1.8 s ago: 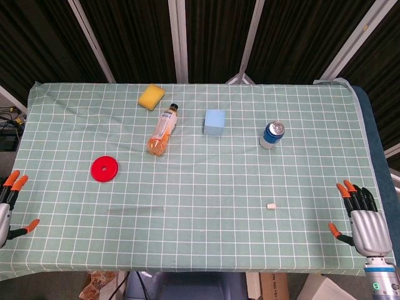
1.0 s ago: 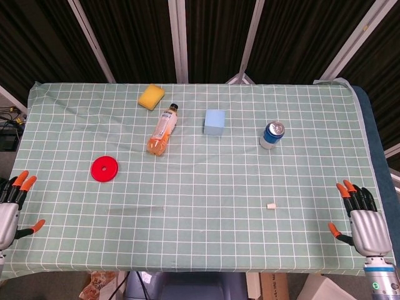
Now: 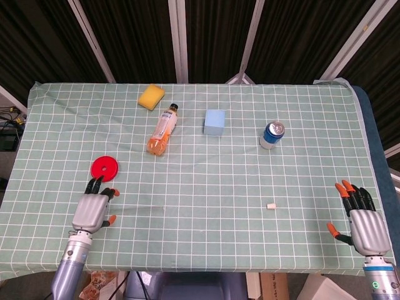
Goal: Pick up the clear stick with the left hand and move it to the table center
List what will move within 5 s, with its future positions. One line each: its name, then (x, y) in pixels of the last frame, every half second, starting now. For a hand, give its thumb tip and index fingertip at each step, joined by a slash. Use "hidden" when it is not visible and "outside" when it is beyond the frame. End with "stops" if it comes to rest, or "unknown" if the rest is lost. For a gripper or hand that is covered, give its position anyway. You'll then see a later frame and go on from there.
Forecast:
clear glass tube: (136, 209) (136, 209) (136, 209) (136, 209) (136, 209) (138, 204) (141, 186) (143, 170) (140, 160) stops
left hand: (115, 216)/(119, 194) (126, 216)/(129, 202) (128, 216)/(130, 204) (129, 215)/(132, 205) (129, 214)/(131, 207) (131, 208)/(133, 200) (132, 192)/(136, 184) (135, 176)/(139, 168) (133, 166)/(138, 158) stops
right hand: (328, 224)/(336, 184) (327, 223)/(336, 184) (327, 223)/(335, 183) (327, 223)/(336, 183) (327, 224)/(336, 184) (327, 224)/(336, 184) (324, 221)/(333, 181) (307, 216)/(309, 183) (283, 212)/(282, 191) (275, 211)/(273, 197) (273, 210)/(272, 200)

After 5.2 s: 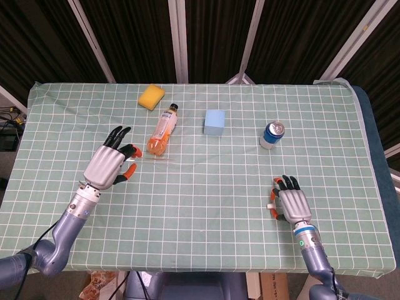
clear glass tube: (141, 158) (141, 159) (143, 158) (159, 156) (177, 155) (184, 154) (191, 156) (195, 159) (198, 160) (200, 161) (201, 161)
small white stopper: (271, 206) (271, 205) (272, 202) (279, 179) (269, 153) (246, 142) (237, 145) (234, 148) (231, 151) stops
left hand: (135, 164)/(140, 156) (136, 165)/(141, 157) (137, 164)/(142, 156) (155, 161)/(158, 153) (172, 160)/(175, 152) (179, 159)/(182, 151) (184, 162)/(188, 154) (190, 165)/(193, 157) (192, 166)/(195, 157) (194, 166)/(197, 158) (196, 167)/(199, 159)
right hand: (272, 209)/(272, 201) (272, 208)/(272, 202) (274, 206)/(274, 199) (280, 182)/(281, 175) (271, 157)/(272, 149) (249, 146)/(246, 137) (241, 149)/(237, 141) (238, 152)/(234, 144) (234, 154)/(231, 146) stops

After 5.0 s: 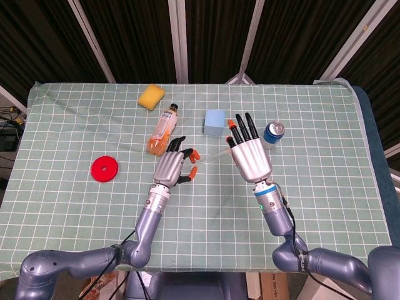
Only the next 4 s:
clear glass tube: (201, 161) (201, 162) (202, 163) (202, 164) (202, 164) (196, 166) (187, 177) (181, 186) (181, 186)
small white stopper: (229, 151) (227, 151) (226, 154) (226, 154) (227, 155) (223, 160) (214, 176) (209, 186) (209, 186)
left hand: (196, 167)/(199, 159) (196, 167)/(199, 159) (198, 168)/(201, 161) (198, 169)/(201, 161) (198, 169)/(201, 162) (191, 172)/(194, 165) (180, 183)/(184, 175) (174, 190)/(179, 177) (173, 189)/(180, 151)
right hand: (233, 154)/(230, 146) (231, 155)/(229, 147) (230, 157)/(227, 149) (231, 157)/(226, 146) (234, 156)/(223, 131) (243, 155)/(232, 125) (252, 152)/(242, 120) (257, 153)/(249, 121) (263, 157)/(258, 124)

